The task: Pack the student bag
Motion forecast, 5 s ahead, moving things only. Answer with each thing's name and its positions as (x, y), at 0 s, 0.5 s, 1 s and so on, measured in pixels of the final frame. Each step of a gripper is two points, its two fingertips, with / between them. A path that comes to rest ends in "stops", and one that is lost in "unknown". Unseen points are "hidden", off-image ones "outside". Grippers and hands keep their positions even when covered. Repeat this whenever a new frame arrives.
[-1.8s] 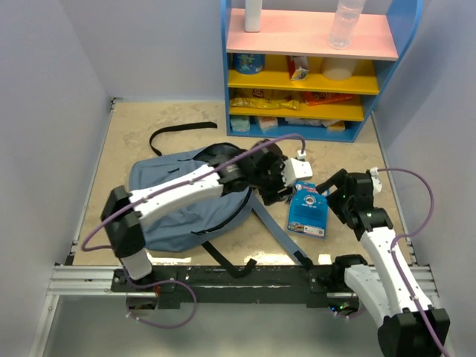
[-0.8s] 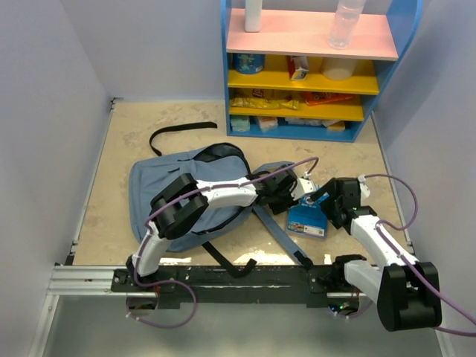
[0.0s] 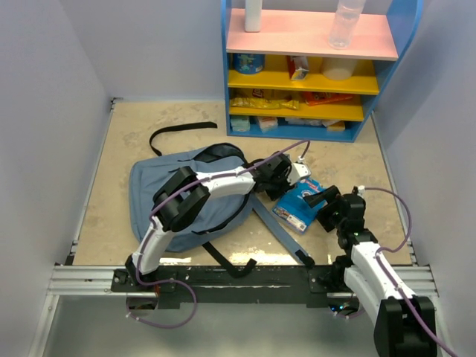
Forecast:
blue book: (300, 205) (298, 194) (296, 187) (299, 190) (301, 193) (303, 189) (305, 187) (297, 174) (279, 150) (235, 154) (227, 174)
robot's left gripper: (279, 189)/(283, 197) (275, 186)/(279, 193) (280, 192)/(283, 199) (279, 192)/(282, 198) (273, 194)/(276, 200) (267, 157)/(278, 180) (243, 182)/(252, 210) (244, 193)/(244, 194) (226, 168)/(226, 168) (213, 169)/(213, 169) (216, 171)/(216, 171)
robot's right gripper: (303, 197)/(313, 213) (301, 190)/(309, 204) (295, 181)/(300, 192) (297, 187)/(305, 198) (300, 200)/(304, 205) (302, 197)/(305, 200) (304, 194)/(307, 197) (305, 193)/(307, 196) (292, 161)/(294, 162) (237, 163)/(239, 164) (220, 187)/(224, 189)

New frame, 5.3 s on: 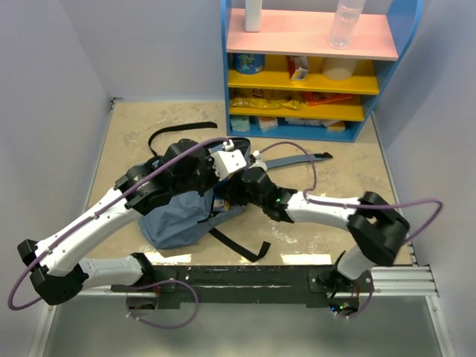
blue-grey backpack: (193, 193) (193, 194) (194, 197) (199, 200) (199, 201) (199, 197) (197, 185) (195, 179) stops
robot's left gripper: (220, 173)/(220, 173) (218, 176)/(218, 176) (222, 171)/(229, 190) (219, 168)/(227, 199) (174, 185)/(185, 210) (172, 183)/(175, 186) (158, 156)/(170, 166) (147, 168)/(164, 185) (150, 178)/(166, 195) (151, 182)/(167, 198) (160, 190)/(171, 209)
robot's right gripper: (216, 193)/(220, 194) (172, 195)/(176, 195) (199, 196)/(218, 200) (248, 188)/(267, 196) (240, 206)/(261, 201) (230, 216)/(249, 203) (196, 220)/(216, 200) (187, 214)/(203, 198) (189, 211)/(196, 203) (193, 206)/(194, 205) (192, 203)/(192, 203)

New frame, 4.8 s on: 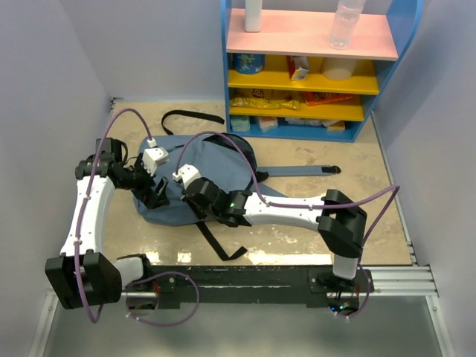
robot's left gripper: (155, 184)/(169, 202) (170, 193)/(179, 215) (177, 203)/(177, 203) (176, 202)/(176, 202) (168, 203)/(168, 203) stops
robot's right gripper: (192, 205)/(192, 205) (190, 203)/(190, 203) (188, 202)/(188, 202) (212, 200)/(212, 200) (218, 182)/(221, 181) (198, 201)/(215, 192) (195, 223)/(209, 219) (192, 227)/(203, 222) (197, 224)/(204, 220) (199, 223)/(213, 217) (198, 223)/(206, 219)

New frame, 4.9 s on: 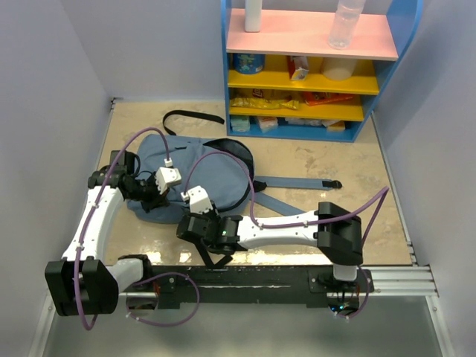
robot's left gripper: (169, 203)/(169, 203) (168, 205)/(168, 205) (167, 207)/(167, 207) (167, 210)/(167, 210) (156, 211)/(156, 211) (161, 211)/(161, 211) (170, 215)/(170, 215) (170, 214)/(170, 214) (170, 214)/(170, 214) (168, 210)/(170, 221) (180, 205)/(180, 231)
robot's right gripper: (197, 225)/(209, 219) (196, 219)/(196, 219) (209, 218)/(209, 218) (218, 214)/(218, 214) (236, 207)/(239, 207) (184, 244)/(207, 229) (184, 233)/(202, 225) (193, 223)/(206, 218) (195, 222)/(198, 221) (198, 222)/(198, 222) (201, 220)/(201, 220)

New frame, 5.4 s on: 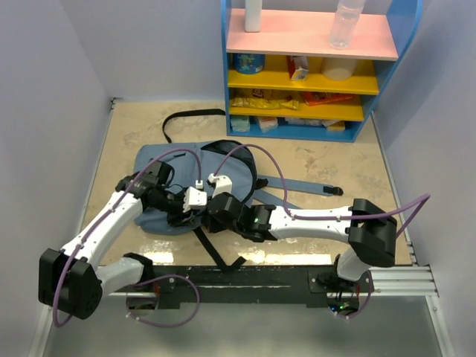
blue-grey backpack: (195, 186) (196, 185) (194, 185) (189, 184) (187, 182) (187, 184) (185, 184) stops
robot's left gripper: (196, 214)/(196, 225) (198, 217)/(198, 217) (197, 215)/(197, 216) (185, 213)/(185, 214) (167, 209)/(168, 224) (206, 202)/(203, 230) (214, 199)/(217, 226) (216, 195)/(219, 222) (213, 201)/(214, 209) (211, 211)/(211, 212) (207, 216)/(207, 218)
robot's right gripper: (203, 220)/(203, 220) (212, 216)/(212, 216) (220, 210)/(220, 210) (227, 206)/(227, 206) (228, 205)/(228, 205) (226, 205)/(226, 205) (226, 205)/(226, 205) (226, 206)/(226, 206) (226, 207)/(226, 207) (227, 204)/(227, 204) (235, 203)/(235, 203)

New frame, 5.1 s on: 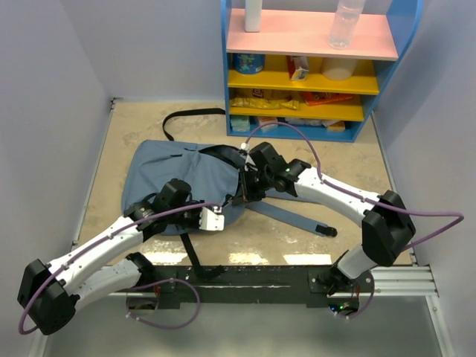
robot's left gripper: (207, 216)/(206, 217) (195, 211)/(194, 213) (180, 201)/(176, 229) (222, 196)/(222, 222) (238, 191)/(242, 209) (237, 207)/(237, 207) (233, 190)/(239, 210) (242, 187)/(246, 206) (237, 193)/(239, 199) (235, 186)/(240, 201) (229, 177)/(236, 192)
robot's right gripper: (235, 202)/(235, 202) (235, 191)/(235, 191) (242, 181)/(242, 181) (250, 182)/(250, 182) (248, 190)/(248, 190) stops

